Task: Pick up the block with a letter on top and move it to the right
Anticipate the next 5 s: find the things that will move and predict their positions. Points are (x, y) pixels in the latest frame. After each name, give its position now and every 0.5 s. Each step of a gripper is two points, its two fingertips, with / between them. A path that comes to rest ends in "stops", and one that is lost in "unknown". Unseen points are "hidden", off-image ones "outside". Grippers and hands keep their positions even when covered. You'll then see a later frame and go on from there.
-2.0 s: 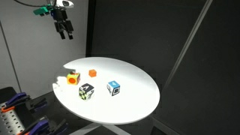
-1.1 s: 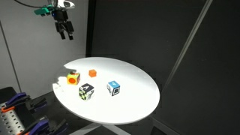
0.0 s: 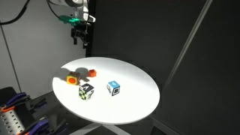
black checkered letter block: (86, 92) (86, 92) (86, 92) (86, 92) (86, 92) (86, 92) (86, 92) (86, 92) (87, 92) (87, 92) (83, 88)
gripper: (84, 49)/(76, 45) (88, 59)/(80, 54) (92, 69)/(83, 64) (92, 71)/(83, 66) (92, 72)/(83, 67) (92, 78)/(83, 73) (92, 85)/(83, 80) (92, 89)/(83, 84) (93, 91)/(83, 85) (92, 92)/(84, 87) (91, 89)/(89, 88)

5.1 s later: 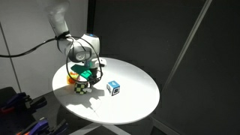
gripper: (92, 88)/(91, 87) (93, 87)/(92, 86) (93, 87)/(91, 85) (93, 88)/(90, 84) (94, 82)/(87, 75) (84, 79)/(76, 72) (76, 75)/(65, 68) (76, 74)/(65, 67) (79, 77)/(69, 70) (83, 80)/(74, 74) (86, 83)/(79, 76)

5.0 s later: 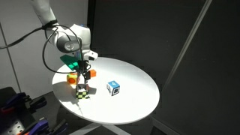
black checkered letter block: (82, 92) (82, 92) (82, 92) (82, 92) (82, 92) (84, 91) (87, 85) (92, 83) (100, 85) (106, 88) (108, 92)
gripper: (86, 83)/(79, 76) (86, 85)/(82, 78) (87, 88)/(84, 81) (88, 92)/(85, 85) (89, 94)/(86, 87) (89, 91)/(87, 88) (90, 84)/(89, 82) (96, 81)/(95, 79) (105, 84)/(104, 82) (111, 88)/(110, 85) (112, 91)/(111, 89)

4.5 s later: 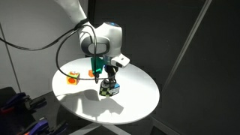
black checkered letter block: (107, 88) (108, 93) (109, 97) (111, 99) stops
gripper: (111, 88)/(110, 85) (112, 92)/(111, 89) (113, 98)/(113, 96) (116, 99)/(116, 97) (112, 101)/(115, 94) (108, 96)/(110, 87) (101, 88)/(98, 79) (87, 85)/(81, 77) (76, 80)/(68, 72) (69, 66)/(60, 58) (67, 61)/(58, 53)

